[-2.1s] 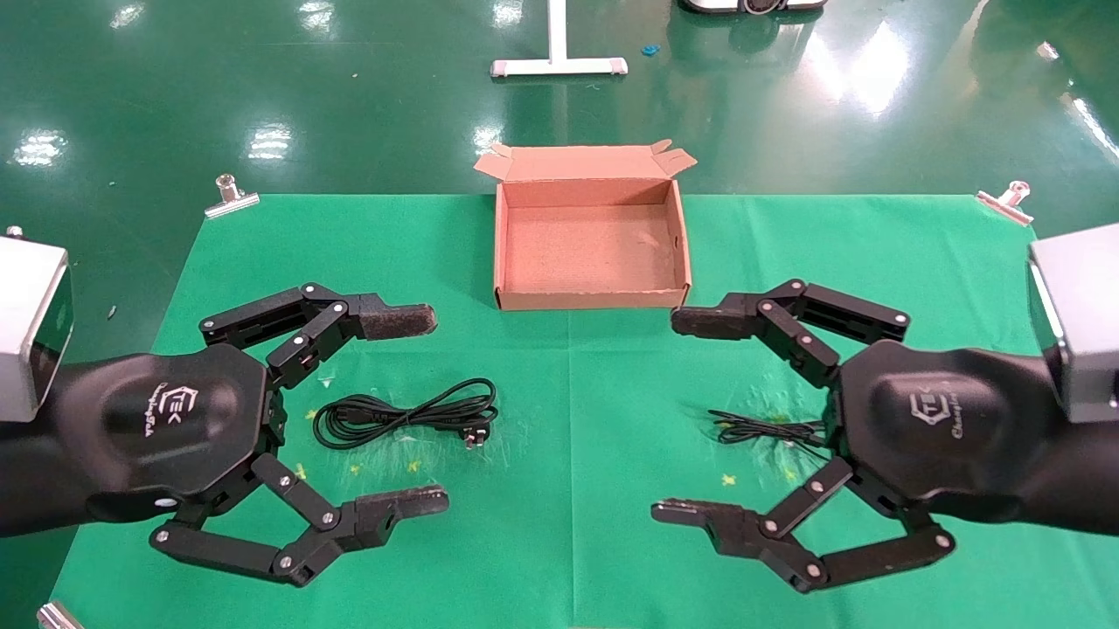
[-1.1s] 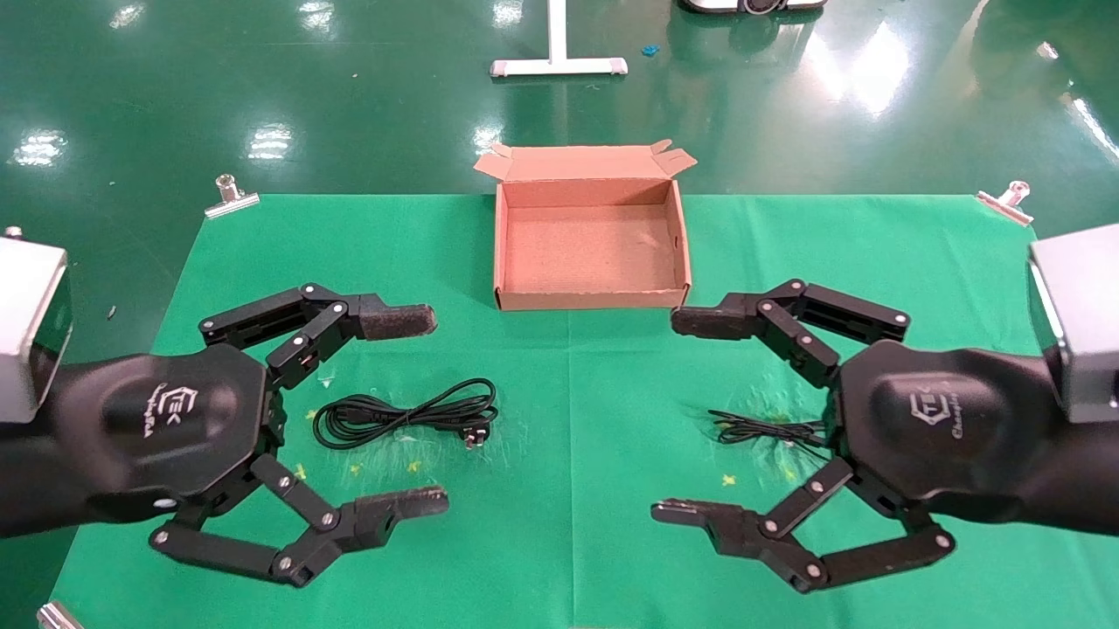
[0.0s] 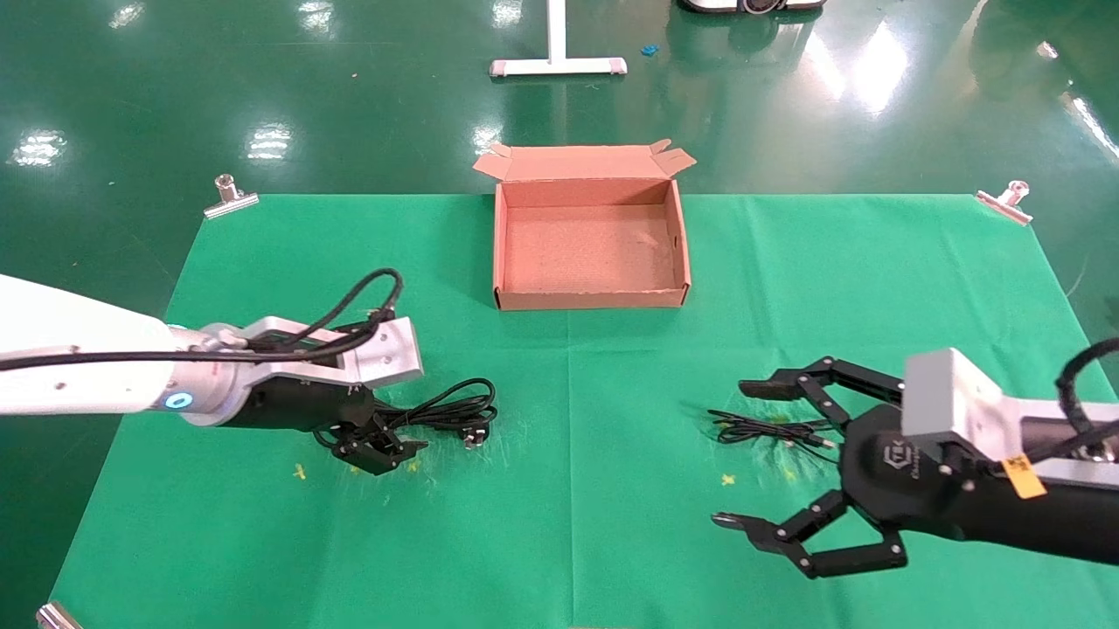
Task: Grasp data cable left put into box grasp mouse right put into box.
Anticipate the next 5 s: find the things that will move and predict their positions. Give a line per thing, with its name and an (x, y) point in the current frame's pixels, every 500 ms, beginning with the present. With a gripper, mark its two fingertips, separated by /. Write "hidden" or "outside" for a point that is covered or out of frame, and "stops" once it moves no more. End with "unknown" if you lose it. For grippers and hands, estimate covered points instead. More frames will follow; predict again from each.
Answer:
black coiled power cable: (406, 416) (406, 416) (406, 416) (406, 416) (406, 416) (406, 416) (406, 414) (407, 404) (407, 395) (435, 355) (549, 260)
black wired mouse: (825, 435) (825, 435) (825, 435) (825, 435) (825, 435) (825, 435) (825, 435) (826, 432) (827, 430) (838, 414) (861, 362)
robot's left gripper: (412, 446)/(403, 375) (412, 433)/(403, 365) (409, 428)/(400, 361) (408, 428)/(399, 361) (408, 428)/(399, 361) (408, 428)/(399, 361) (408, 426)/(400, 363) (410, 417)/(404, 372) (411, 404)/(408, 384) (430, 377)/(428, 368) (537, 260)/(536, 250)
robot's right gripper: (736, 504)/(755, 405) (757, 503)/(777, 404) (772, 499)/(792, 403) (805, 484)/(824, 403) (786, 460)/(809, 392) (777, 448)/(801, 384) (776, 447)/(799, 385) (775, 438)/(792, 393) (776, 425)/(784, 406) (787, 402)/(789, 397) (824, 303)/(826, 300)

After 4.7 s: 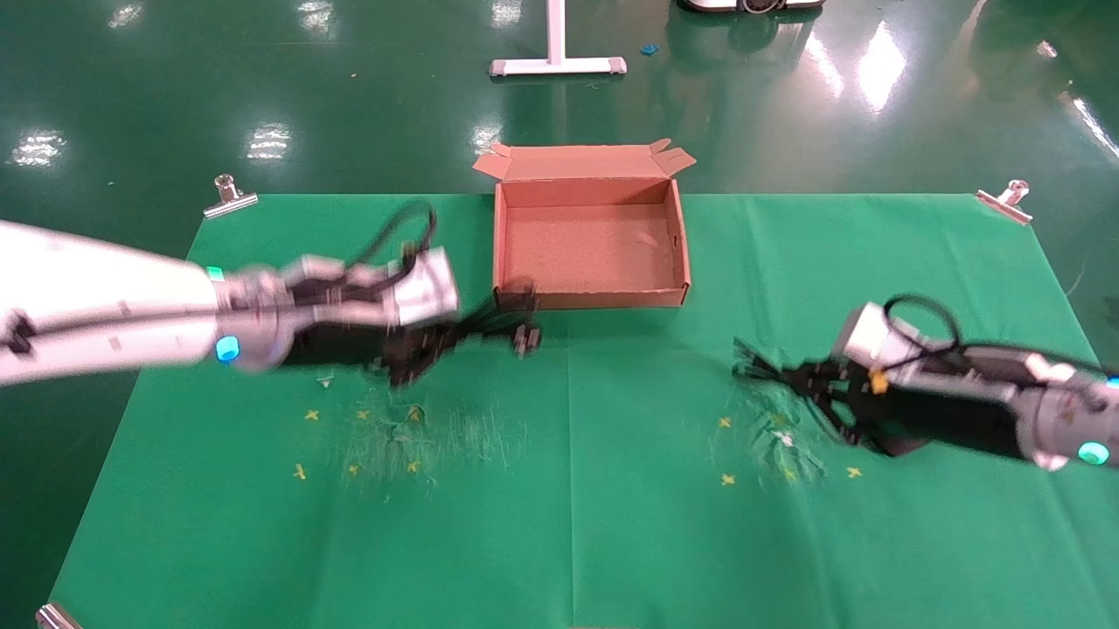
black coiled power cable: (453, 330) (614, 213) (609, 236) (603, 258) (599, 267) stops
black wired mouse: (845, 405) (872, 334) (790, 273) (708, 213) (601, 217) (568, 243) (554, 260) stops
robot's left gripper: (461, 335)/(459, 326) (584, 242)/(583, 233) (590, 236)/(590, 224) (460, 224)/(451, 193) (393, 255)/(369, 196) (390, 259)/(361, 189) (391, 259)/(362, 189) (392, 258)/(362, 188) (392, 259)/(362, 189) (410, 311)/(381, 244) (446, 384)/(420, 313)
robot's right gripper: (795, 369)/(796, 366) (858, 273)/(860, 269) (909, 215)/(912, 211) (781, 126)/(784, 122) (609, 144)/(611, 140) (613, 185)/(614, 181) (611, 195)/(617, 182) (608, 246)/(628, 207) (616, 305)/(648, 236) (637, 373)/(666, 277) (676, 469)/(690, 335)

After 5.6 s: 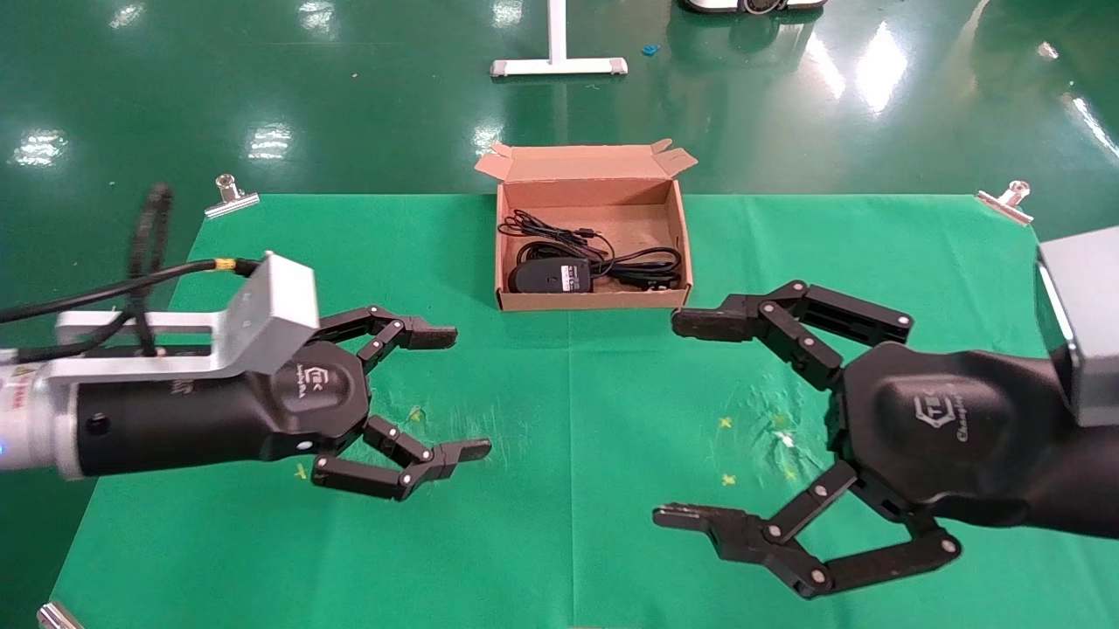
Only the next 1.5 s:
robot's left gripper: (474, 441)/(453, 352) (449, 477)/(437, 350) (416, 493)/(411, 342) (424, 489)/(417, 344)

